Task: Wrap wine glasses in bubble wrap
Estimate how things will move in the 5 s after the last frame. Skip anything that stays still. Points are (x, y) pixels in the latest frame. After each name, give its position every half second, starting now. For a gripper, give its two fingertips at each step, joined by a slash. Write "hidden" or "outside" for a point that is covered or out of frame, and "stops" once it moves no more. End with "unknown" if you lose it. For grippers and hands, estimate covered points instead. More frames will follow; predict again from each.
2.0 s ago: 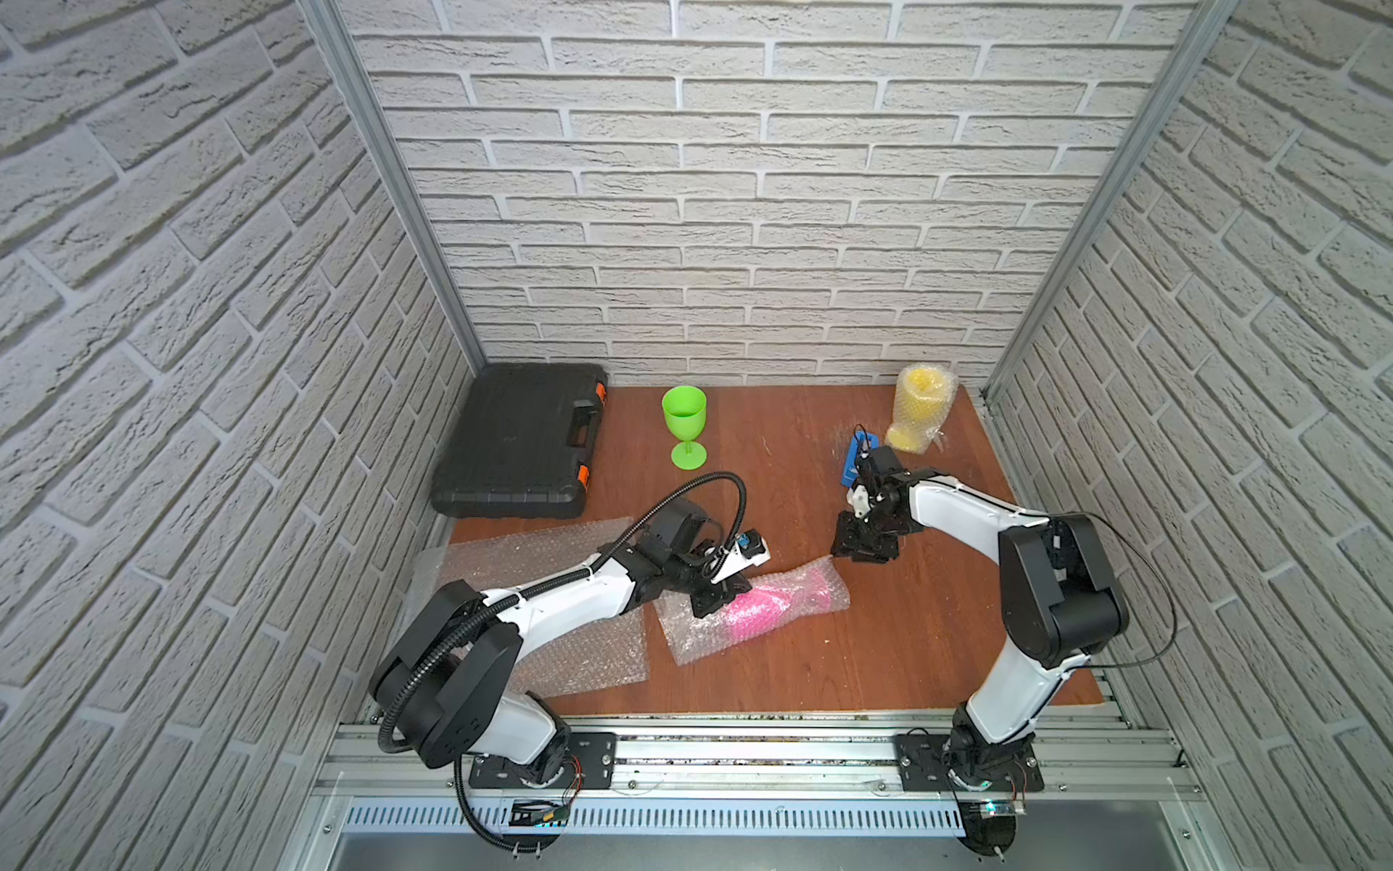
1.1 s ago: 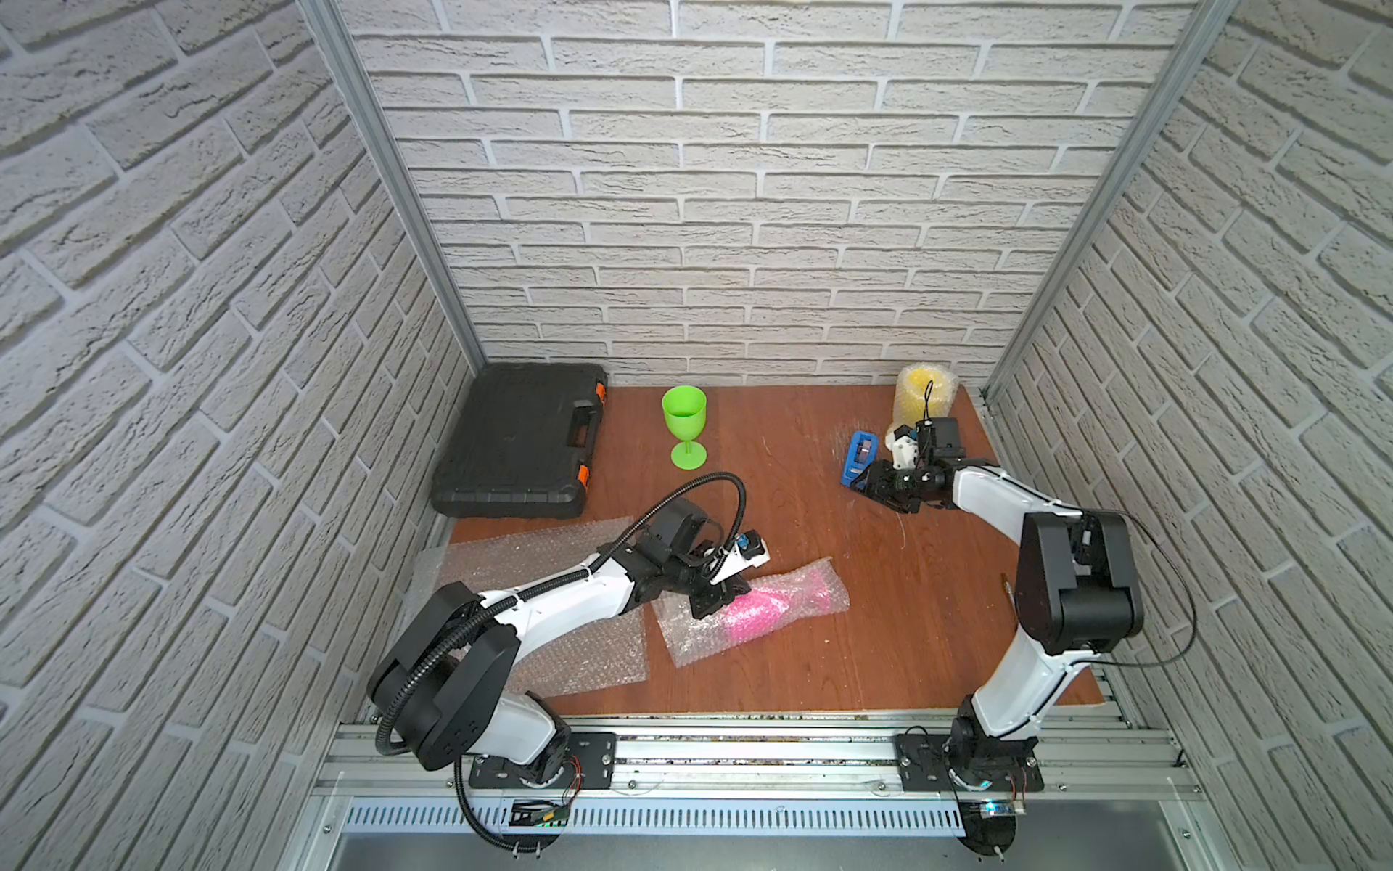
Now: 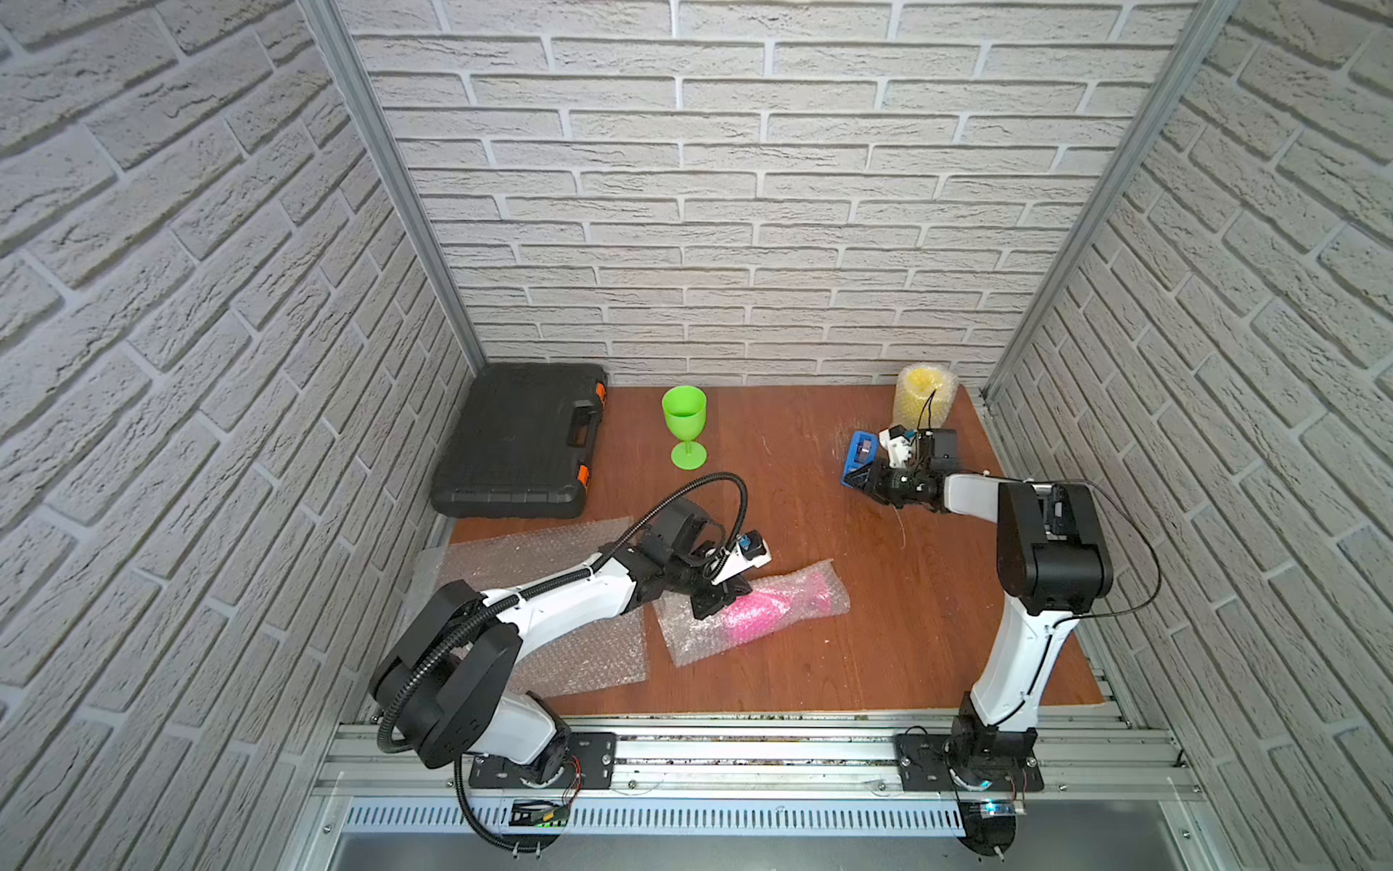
robot's right gripper: (847, 478)/(852, 482) (850, 486)/(850, 486) (852, 492)/(852, 492) (858, 497)/(858, 497) (856, 506)/(856, 506) (864, 477)/(864, 477) (874, 515)/(874, 515) (824, 595)/(824, 595) (778, 564)/(778, 564) stops

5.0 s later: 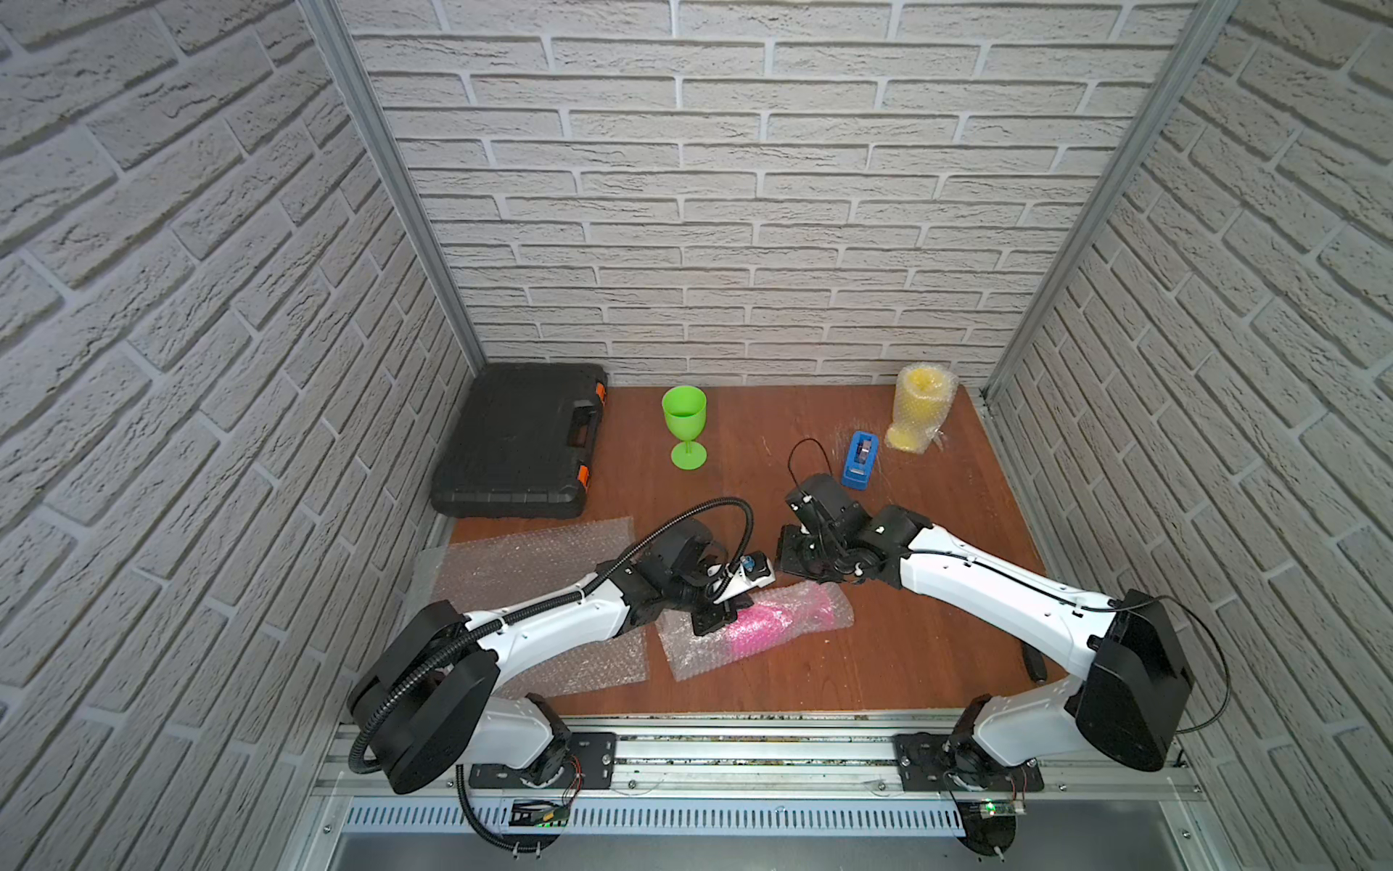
pink wine glass in bubble wrap: (755, 625) (756, 629) (757, 632) (757, 635) (757, 636) (757, 636) (757, 636) (757, 636) (756, 631) (752, 572) (747, 566)
robot's left gripper: (750, 604)/(750, 605) (754, 610)/(754, 611) (753, 612)/(753, 613) (752, 612)/(752, 613) (752, 612)/(752, 613) (752, 612)/(752, 613) (752, 612)/(752, 613) (752, 613)/(753, 614) (739, 585)/(744, 616) (671, 520)/(707, 575) (676, 523)/(702, 560)
robot's right gripper: (781, 559)/(781, 559) (773, 586)/(773, 586) (790, 601)/(821, 600) (829, 578)/(853, 578) (780, 628)/(780, 628) (805, 606)/(811, 605) (784, 622)/(794, 580) (784, 626)/(783, 609) (785, 617)/(785, 616) (797, 572)/(797, 571) (795, 571)/(795, 570)

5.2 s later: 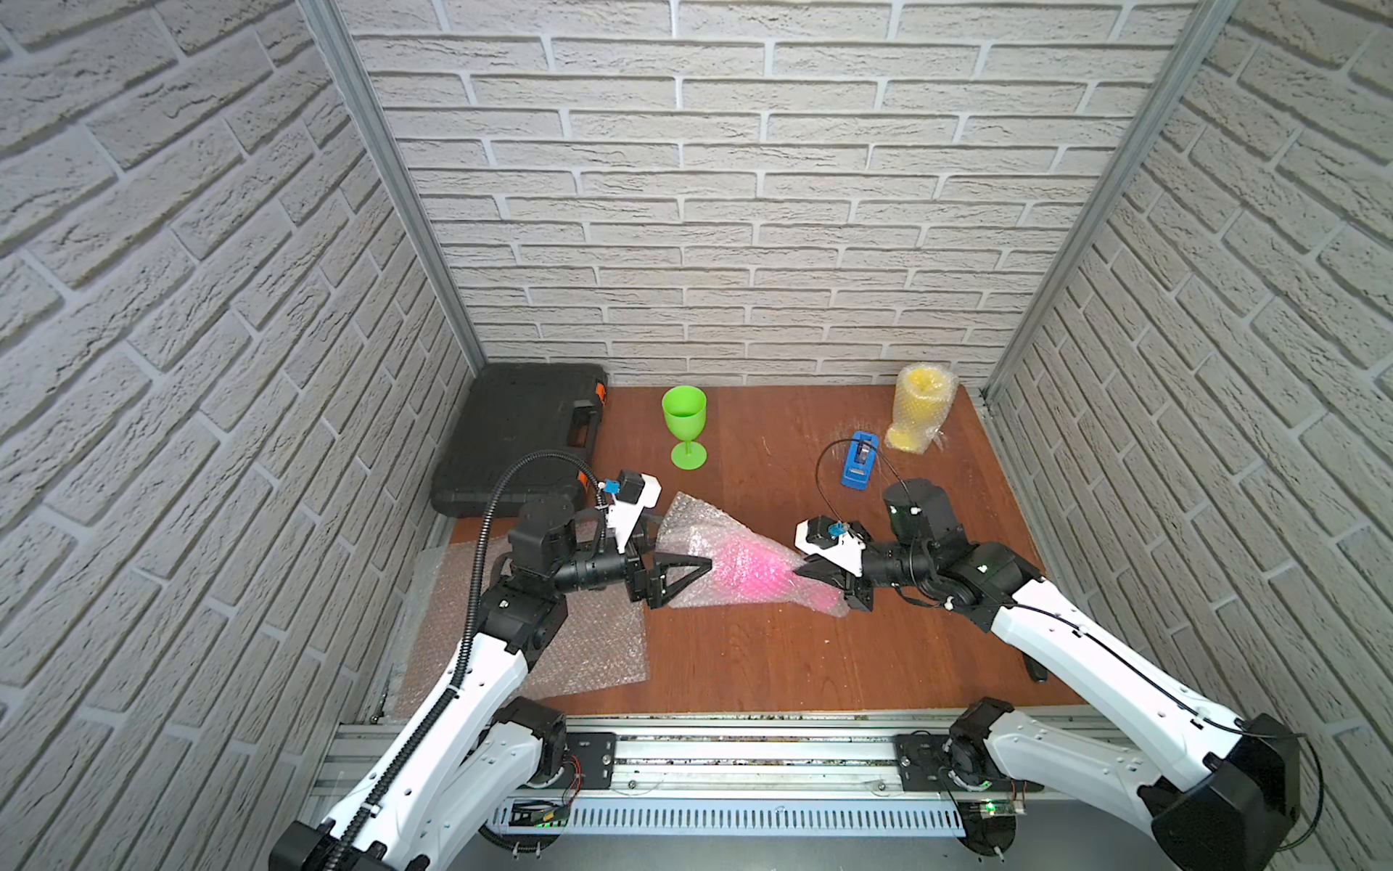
pink wine glass in bubble wrap: (744, 564) (728, 571) (712, 577) (719, 585) (721, 582) stops
robot's left gripper: (689, 528)/(708, 563) (704, 545)/(704, 546) (712, 555)/(713, 556) (718, 572)/(719, 574) (727, 557)/(735, 568) (699, 543)/(720, 570) (717, 517)/(739, 542) (730, 544)/(731, 544) (731, 563)/(734, 567) (718, 524)/(737, 547) (694, 543)/(713, 572)
robot's right gripper: (795, 571)/(795, 569) (781, 574)/(781, 573) (734, 594)/(734, 593) (735, 591)/(736, 590) (740, 584)/(740, 583) stops

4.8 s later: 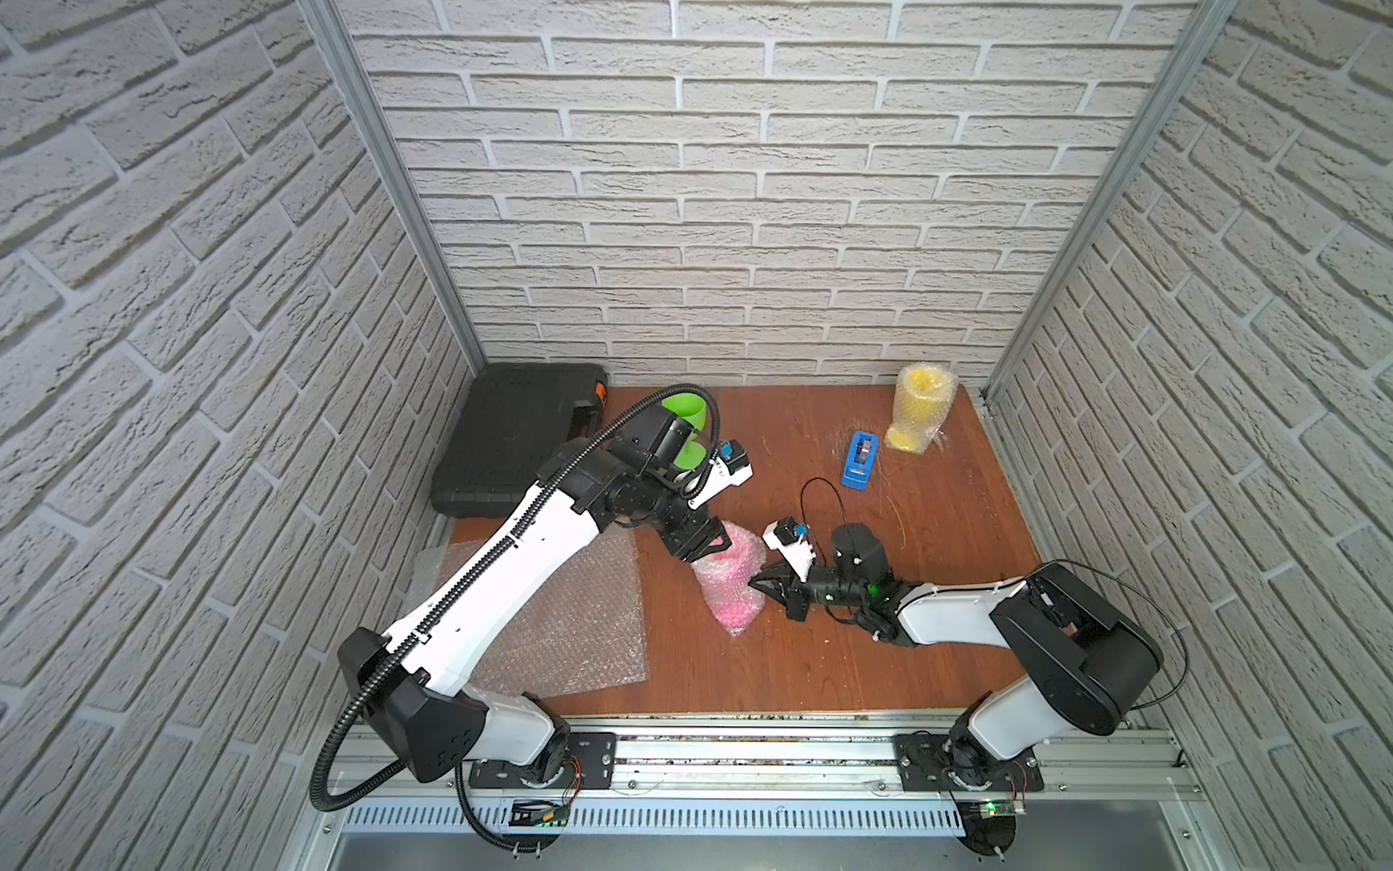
pink wine glass in bubble wrap: (729, 577) (729, 577) (731, 580) (733, 581) (735, 575) (736, 573) (736, 573) (736, 572) (740, 565) (745, 558) (766, 506)
robot's left gripper: (708, 517)/(728, 546) (700, 556)/(703, 561) (736, 559)/(737, 560) (733, 579)/(738, 585) (715, 533)/(735, 558) (667, 534)/(695, 554) (704, 546)/(714, 551) (704, 546)/(707, 548) (706, 545)/(710, 548) (705, 534)/(720, 545) (649, 484)/(681, 499)
robot's right gripper: (747, 582)/(747, 582) (746, 583)/(746, 583) (746, 585)/(746, 584) (751, 584)/(752, 583) (753, 576)/(753, 575) (756, 582)/(757, 582) (755, 584)/(756, 583) (769, 576)/(782, 560) (742, 535)/(763, 534) (757, 544)/(761, 543) (795, 493)/(797, 493)

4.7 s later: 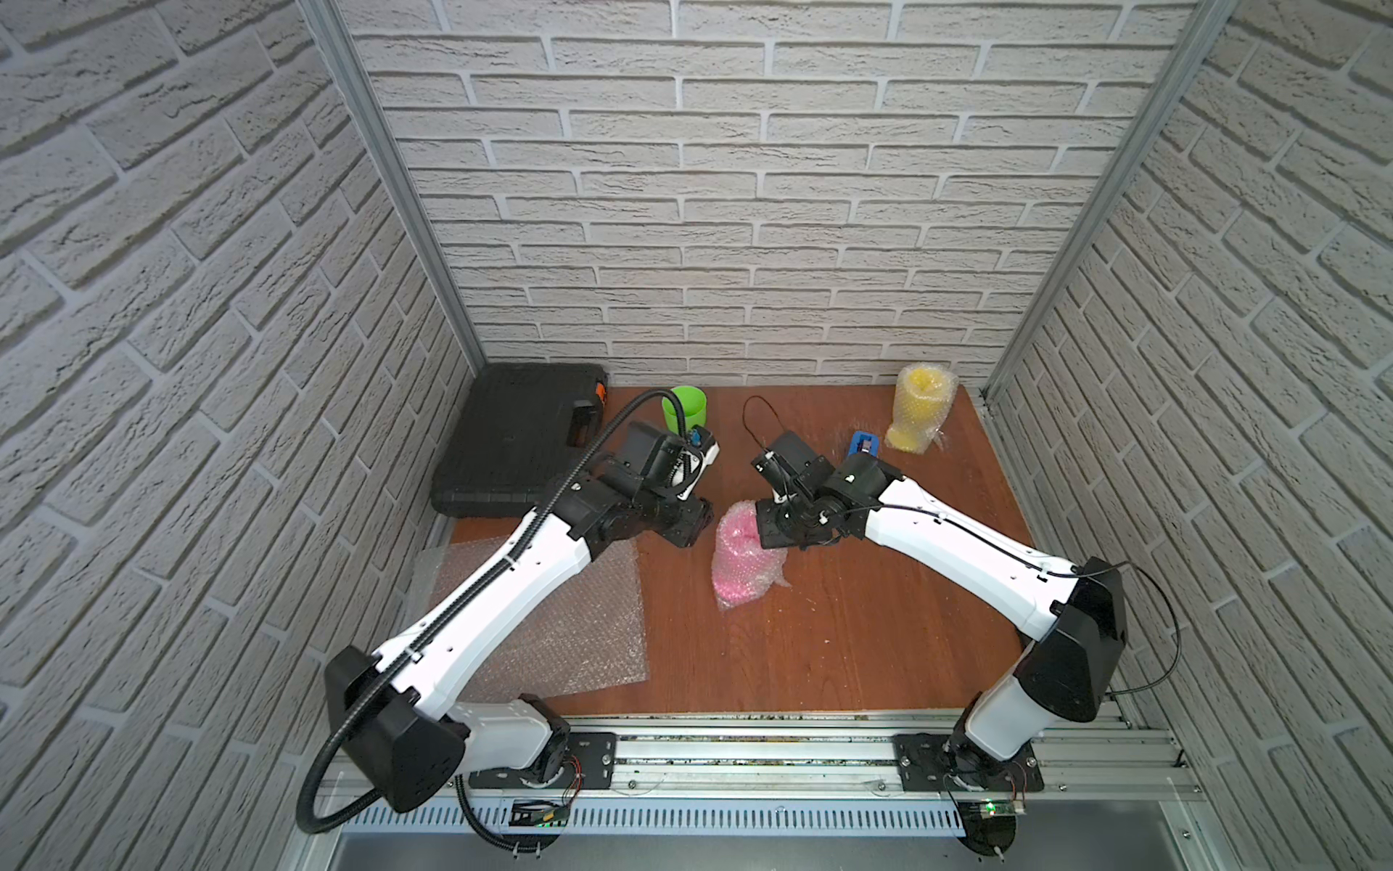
pink wine glass in bubble wrap: (747, 555) (782, 463) (797, 422) stops
clear bubble wrap sheet: (529, 614) (529, 614) (529, 614) (529, 614) (529, 614) (529, 614) (544, 614) (688, 586) (740, 575) (731, 571) (725, 568)
robot's left gripper: (684, 501)/(711, 517) (626, 503)/(661, 511) (618, 563)/(652, 563) (621, 579)/(652, 579) (620, 580)/(649, 580) (623, 604)/(644, 603) (650, 606)/(651, 605) (785, 571)/(786, 571) (842, 577)/(845, 577) (796, 542)/(819, 546) (710, 502)/(738, 506)
robot's right gripper: (772, 529)/(774, 529) (812, 447)/(814, 447) (825, 403)/(827, 403) (815, 392)/(826, 393) (816, 363)/(836, 366) (821, 364)/(843, 367) (847, 391)/(870, 394) (861, 429)/(885, 432) (865, 432)/(888, 436) (834, 440)/(870, 441) (770, 457)/(808, 451)

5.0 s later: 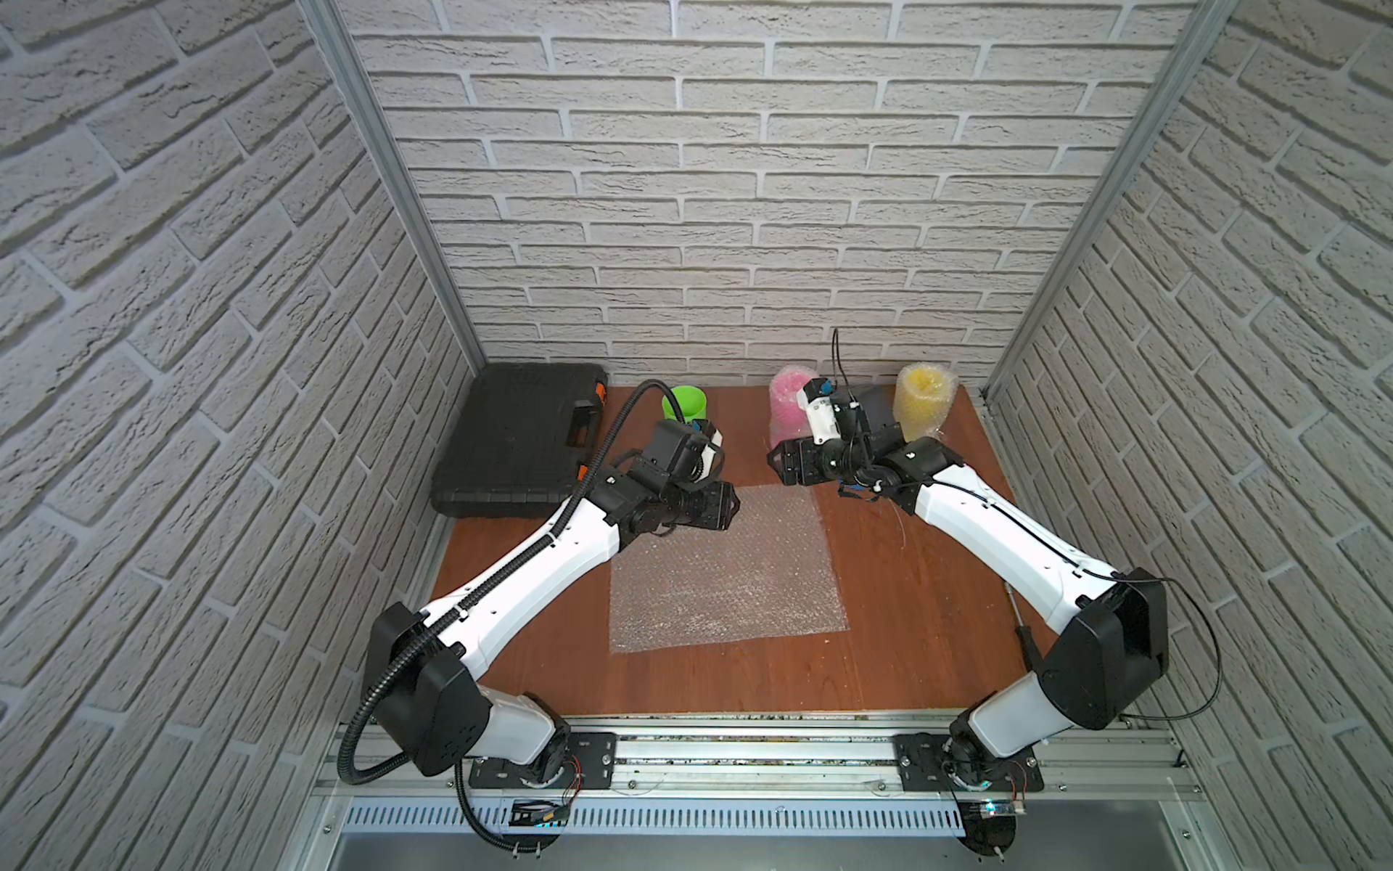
clear bubble wrap sheet: (725, 568) (725, 568) (725, 568) (725, 568) (725, 568) (725, 568) (742, 563) (784, 557) (778, 567) (764, 574) (766, 573)
green wine glass: (686, 425) (686, 425) (686, 425) (686, 425) (690, 427) (721, 420) (753, 446) (771, 510) (751, 560) (734, 570) (708, 578)
robot's left gripper: (710, 502)/(738, 506) (607, 501)/(663, 505) (569, 519)/(628, 517) (572, 528)/(629, 523) (578, 547)/(633, 541) (583, 582)/(625, 574) (626, 577)/(637, 575) (691, 573)/(693, 573) (674, 580)/(674, 580) (657, 586)/(658, 586) (659, 580)/(659, 580)
robot's right gripper: (770, 457)/(808, 451) (715, 451)/(756, 436) (677, 445)/(710, 421) (670, 424)/(700, 403) (673, 427)/(699, 407) (699, 419)/(726, 397) (732, 437)/(761, 421) (756, 494)/(787, 490) (728, 550)/(762, 552) (714, 552)/(749, 557) (681, 553)/(714, 561)

